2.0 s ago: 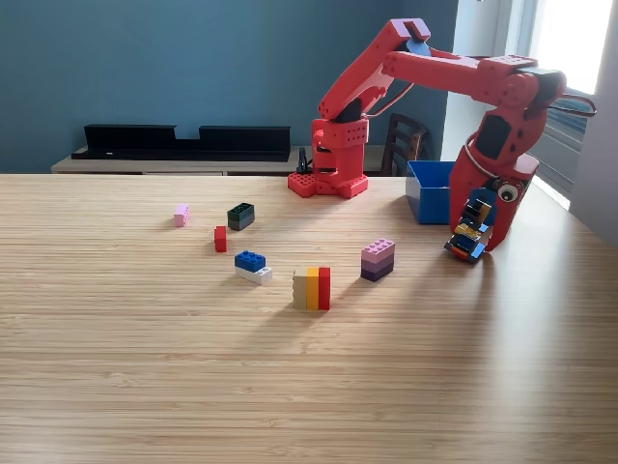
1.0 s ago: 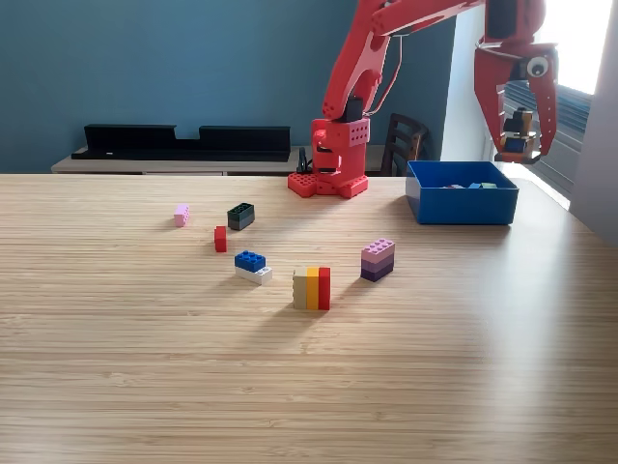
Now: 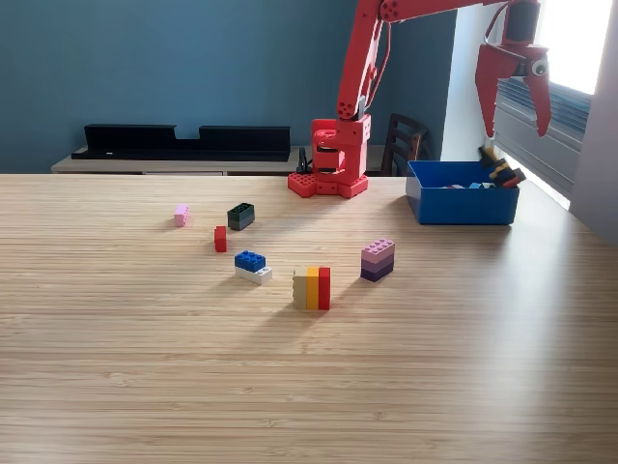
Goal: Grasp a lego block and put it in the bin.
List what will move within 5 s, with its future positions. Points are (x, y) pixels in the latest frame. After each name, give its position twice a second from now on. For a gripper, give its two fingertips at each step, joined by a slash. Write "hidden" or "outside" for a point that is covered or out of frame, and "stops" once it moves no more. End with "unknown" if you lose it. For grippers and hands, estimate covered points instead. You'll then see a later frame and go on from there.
multicolored lego assembly: (501, 168) (472, 180) (456, 188) stops
gripper: (496, 139)/(533, 141) (511, 129)/(551, 127) (478, 137)/(479, 137) (408, 163)/(408, 163) (388, 179)/(388, 179) (313, 195)/(313, 195) (246, 212)/(246, 212) (215, 207)/(215, 207) (223, 200)/(202, 205) (254, 203)/(225, 216) (253, 194)/(221, 205)

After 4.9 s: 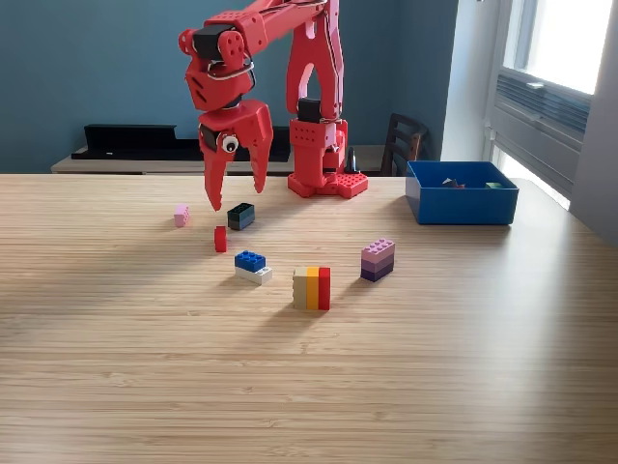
dark green and grey lego block: (240, 217) (240, 217) (242, 217) (245, 215) (247, 213) (249, 210) (254, 173) (407, 155) (459, 165) (469, 179) (469, 190)
gripper: (256, 196)/(225, 209) (260, 200)/(229, 213) (268, 210)/(240, 225) (264, 212)/(237, 227) (261, 212)/(241, 224) (254, 213)/(240, 221) (258, 178)/(245, 184) (413, 153)/(425, 157) (450, 172)/(469, 180) (453, 170)/(493, 187) (450, 175)/(452, 176)

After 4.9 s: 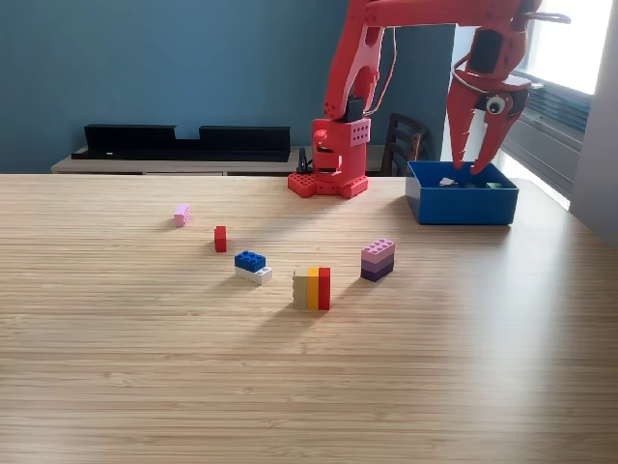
red lego brick: (220, 239) (220, 239) (220, 239) (220, 239) (220, 239) (220, 239) (221, 239) (222, 239) (226, 236) (270, 210) (414, 162)
gripper: (462, 172)/(470, 175) (389, 185)/(389, 185) (374, 186)/(374, 186) (325, 179)/(325, 179) (243, 177)/(231, 181) (240, 218)/(213, 230) (236, 231)/(212, 240) (228, 244)/(210, 250) (227, 252)/(223, 253) (251, 213)/(247, 215) (424, 173)/(427, 175)

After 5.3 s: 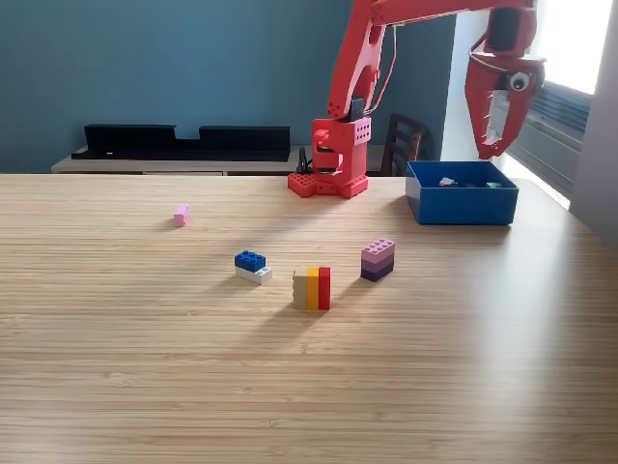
red lego brick: (490, 151) (467, 178) (449, 188) stops
pink lego brick: (182, 216) (182, 216) (182, 216) (182, 216) (182, 216) (182, 216) (182, 216) (182, 216) (182, 216) (237, 199) (306, 177)
gripper: (485, 157)/(490, 158) (484, 152)/(497, 155) (479, 160)/(501, 165) (423, 182)/(425, 183) (389, 189)/(390, 190) (309, 191)/(302, 209) (211, 193)/(180, 203) (201, 208)/(172, 217) (200, 223)/(176, 229) (201, 218)/(196, 220) (263, 179)/(259, 180)

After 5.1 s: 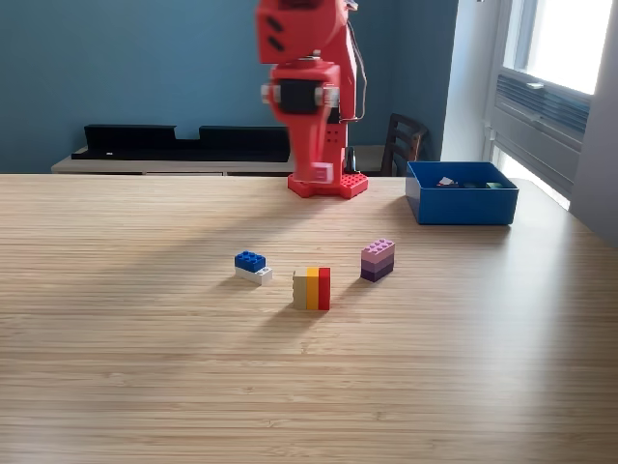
pink lego brick: (320, 173) (458, 152) (492, 146) (482, 166) (478, 184) stops
beige, yellow and red lego stack: (312, 288) (312, 288) (312, 288) (312, 288) (312, 288) (312, 288) (312, 288) (312, 288) (312, 288) (321, 280) (344, 260)
gripper: (311, 181)/(309, 183) (479, 160)/(484, 161) (495, 149)/(500, 150) (475, 158)/(492, 162) (471, 165)/(493, 171) (393, 190)/(401, 198) (340, 195)/(344, 208) (320, 200)/(323, 217) (313, 205)/(315, 214) (300, 265)/(299, 288) (318, 293)/(319, 307)

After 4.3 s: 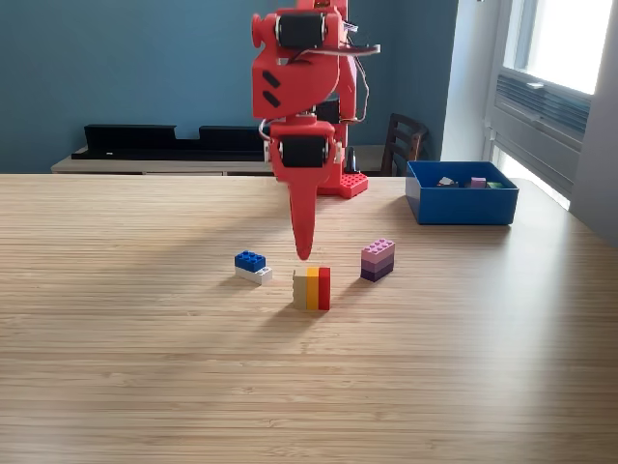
beige, yellow and red lego stack: (312, 288) (335, 268) (358, 248) (380, 228) (448, 156) (486, 134) (487, 183) (501, 185) stops
gripper: (300, 242)/(299, 259) (304, 285)/(304, 309) (329, 284)/(329, 289) (387, 242)/(390, 247) (468, 146)/(475, 147) (478, 145)/(486, 146) (474, 145)/(504, 150) (475, 150)/(481, 152) (403, 169)/(407, 171) (381, 176)/(384, 178) (326, 199)/(327, 211)

